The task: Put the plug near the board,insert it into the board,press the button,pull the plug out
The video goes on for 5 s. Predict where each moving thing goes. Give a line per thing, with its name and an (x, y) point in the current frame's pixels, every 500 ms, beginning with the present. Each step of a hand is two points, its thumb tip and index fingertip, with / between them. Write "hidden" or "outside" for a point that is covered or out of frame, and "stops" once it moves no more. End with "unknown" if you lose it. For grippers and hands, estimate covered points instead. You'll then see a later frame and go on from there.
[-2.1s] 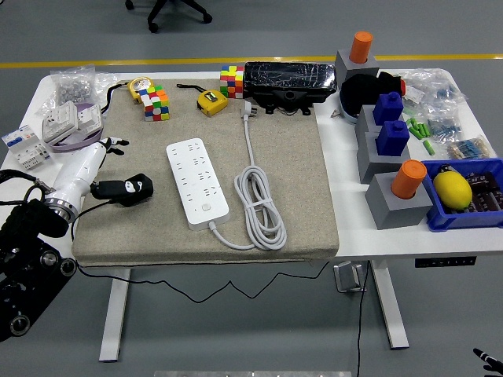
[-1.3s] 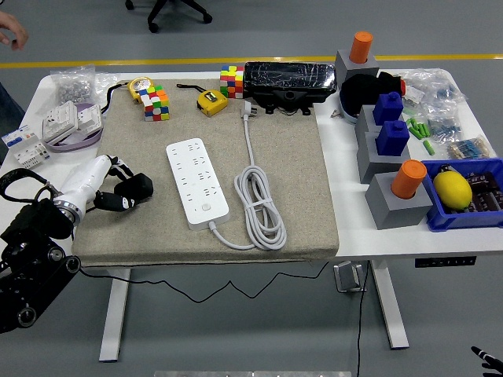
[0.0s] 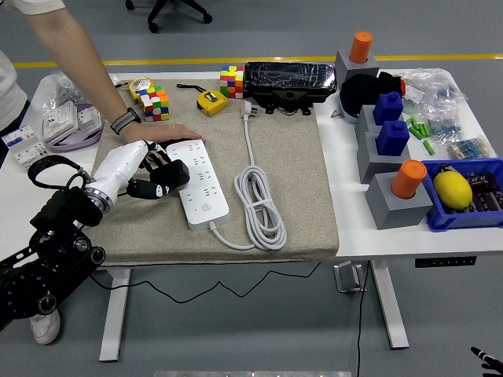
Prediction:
left robot hand: (171, 188)/(170, 162) (169, 188)/(168, 162) (170, 192)/(170, 159) (181, 182)/(179, 142) (197, 196)/(184, 160) (206, 197)/(193, 167) (215, 201)/(202, 172) (223, 212)/(212, 182) (221, 228)/(210, 196) (216, 234)/(206, 205) (219, 231)/(209, 199)

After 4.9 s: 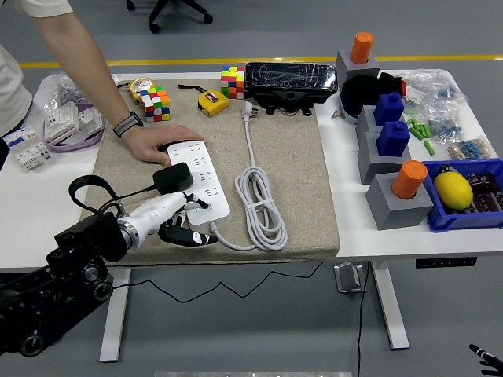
left robot hand: (218, 239)/(207, 207) (226, 202)/(214, 168) (225, 198)/(211, 170) (220, 224)/(209, 197) (218, 231)/(207, 206) (219, 232)/(208, 207) (184, 174)/(168, 145) (181, 178)/(167, 150) (180, 180)/(168, 160) (177, 167)/(168, 150) (188, 188)/(181, 154)

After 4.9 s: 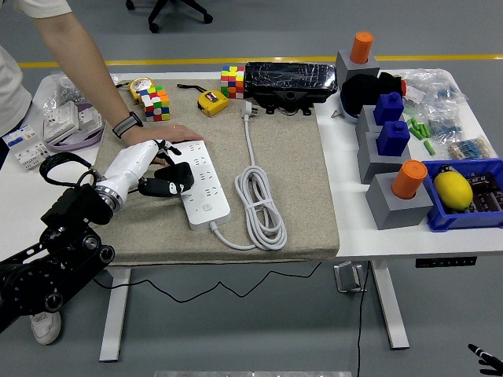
left robot hand: (187, 187)/(181, 153) (191, 192)/(180, 156) (186, 189)/(181, 160) (185, 182)/(182, 157) (182, 176)/(179, 157) (178, 150)/(176, 138) (185, 154)/(172, 131) (187, 160)/(171, 134) stops
human hand on the right: (169, 165)/(199, 139) (169, 165)/(199, 139) (170, 165)/(199, 139) (174, 161)/(199, 138) (193, 157)/(198, 138) (197, 156)/(197, 138) (198, 156)/(197, 138) (198, 156)/(197, 138) (200, 157)/(208, 148) (204, 161)/(211, 150) (203, 163)/(211, 151)
human hand on the left: outside outside outside outside outside outside outside outside outside (99, 158)/(107, 174) (162, 171)/(180, 195)

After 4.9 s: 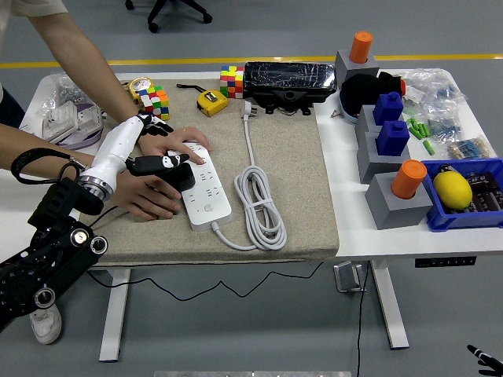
black power adapter plug: (174, 178) (174, 177) (173, 174) (174, 177) (174, 177) (174, 177) (176, 175) (161, 165) (141, 185) (137, 194) (137, 194)
left robot hand: (189, 156)/(173, 130) (188, 158)/(172, 132) (188, 160)/(172, 134) (189, 159)/(173, 133) (190, 177)/(178, 148) (189, 192)/(176, 158) (183, 186)/(179, 160) (167, 177)/(163, 150) (147, 196)/(144, 170) (158, 182)/(133, 145) (113, 142)/(93, 121)
human hand on the left: (161, 172)/(180, 196) (166, 169)/(180, 190) (165, 167)/(178, 192) (163, 170)/(180, 192) (33, 148)/(35, 163) outside outside outside outside outside outside

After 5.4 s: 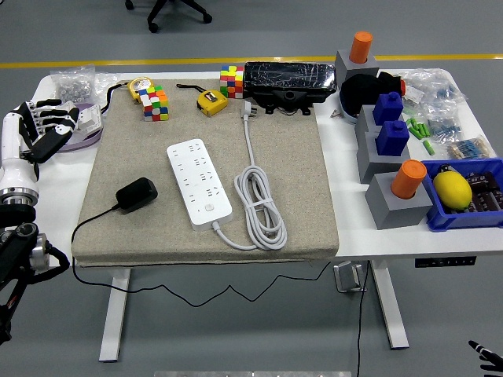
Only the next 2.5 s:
left robot hand: (76, 110)/(61, 101) (69, 102)/(57, 94) stops

